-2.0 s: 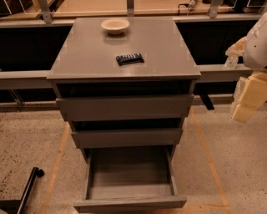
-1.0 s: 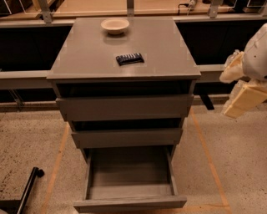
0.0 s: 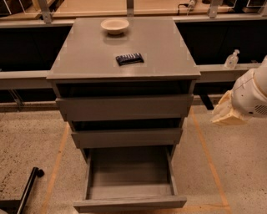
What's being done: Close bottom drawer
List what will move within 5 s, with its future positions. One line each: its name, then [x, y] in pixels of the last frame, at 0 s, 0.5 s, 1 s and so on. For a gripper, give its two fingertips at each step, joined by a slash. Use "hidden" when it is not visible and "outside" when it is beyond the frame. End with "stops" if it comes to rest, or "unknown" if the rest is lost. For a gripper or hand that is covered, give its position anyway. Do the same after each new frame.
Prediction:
robot gripper: [213, 115]/[212, 121] [206, 124]/[205, 129] [194, 143]/[193, 148] [185, 156]/[184, 160] [184, 158]/[183, 163] [177, 169]/[176, 173] [173, 176]/[173, 180] [169, 182]/[169, 186] [164, 189]/[164, 192] [162, 192]/[161, 195] [161, 193]/[161, 196]

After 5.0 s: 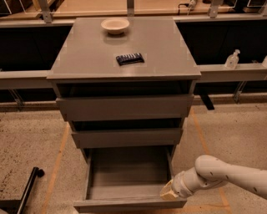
grey bottom drawer: [130, 178] [130, 178] [130, 178] [130, 177] [130, 173] [130, 171] [129, 166] [129, 164] [129, 160] [129, 156] [129, 152]
robot gripper: [161, 193]/[161, 196] [160, 198]/[160, 201] [159, 203]/[159, 205] [157, 206]/[158, 208] [156, 204]/[157, 206] [156, 202]/[157, 205] [155, 199]/[156, 201] [155, 190]/[155, 193] [155, 186]/[155, 188] [154, 182]/[155, 184] [153, 177]/[154, 179]

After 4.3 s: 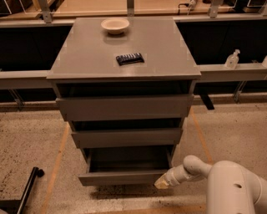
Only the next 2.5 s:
grey bottom drawer: [129, 157] [129, 153] [129, 150] [129, 148] stops
robot gripper: [155, 183]/[156, 186] [154, 178]/[154, 180] [153, 173]/[153, 175] [152, 170]/[152, 172] stops

